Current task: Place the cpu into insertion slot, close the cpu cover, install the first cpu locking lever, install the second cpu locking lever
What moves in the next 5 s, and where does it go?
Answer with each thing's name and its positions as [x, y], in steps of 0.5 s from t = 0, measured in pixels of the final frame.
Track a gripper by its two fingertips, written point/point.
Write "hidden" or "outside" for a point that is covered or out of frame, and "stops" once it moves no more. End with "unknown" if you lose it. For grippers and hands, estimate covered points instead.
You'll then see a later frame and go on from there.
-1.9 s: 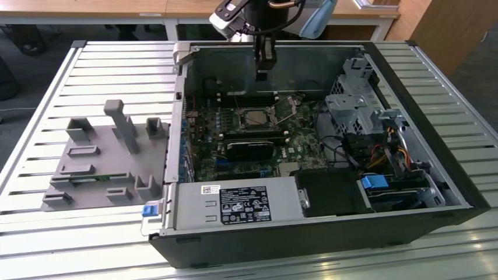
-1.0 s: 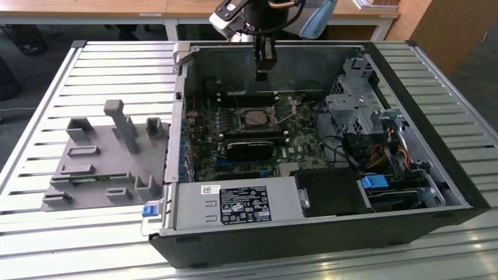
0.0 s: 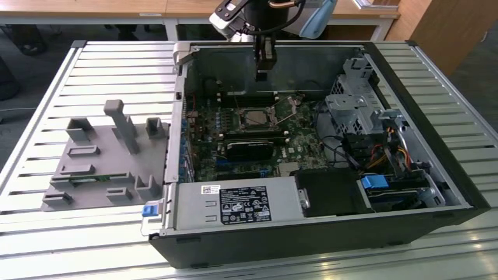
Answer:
gripper: [261, 82]/[261, 81] [261, 82]/[261, 81] [264, 81]/[264, 81] [265, 84]/[265, 83] [266, 86]/[266, 86] [271, 87]/[271, 87] [270, 88]/[270, 88] [270, 90]/[270, 90] [273, 91]/[273, 91] [276, 92]/[276, 91] [277, 93]/[277, 92]

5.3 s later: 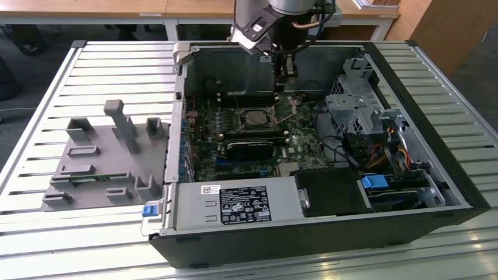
gripper: [279, 93]/[279, 93] [283, 94]/[283, 94] [286, 95]/[286, 95] [289, 96]/[289, 96] [290, 98]/[290, 98] [292, 100]/[291, 100] [295, 101]/[294, 100] stops

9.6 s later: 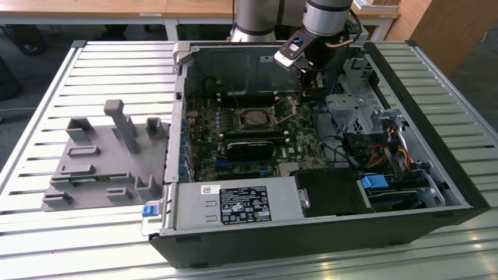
gripper: [304, 103]/[304, 103] [304, 103]/[304, 103] [303, 104]/[303, 104] [303, 105]/[303, 105] [302, 105]/[302, 105] [301, 105]/[301, 105] [300, 105]/[300, 105] [297, 105]/[297, 105] [295, 105]/[295, 105] [292, 105]/[292, 105] [286, 105]/[286, 105]

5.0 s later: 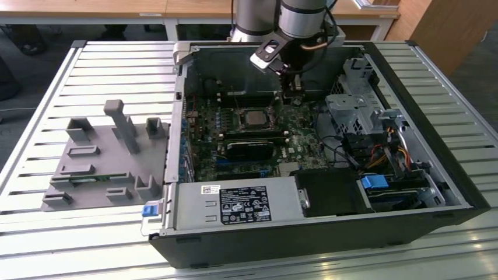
metal CPU cover frame: [275, 107] [272, 107] [263, 112] [256, 117] stops
gripper: [286, 105]/[286, 105] [279, 106]/[279, 105] [275, 106]/[275, 106] [271, 106]/[271, 106] [265, 107]/[265, 107] [264, 110]/[264, 109] [261, 112]/[261, 112] [254, 114]/[254, 114] [252, 115]/[252, 115] stops

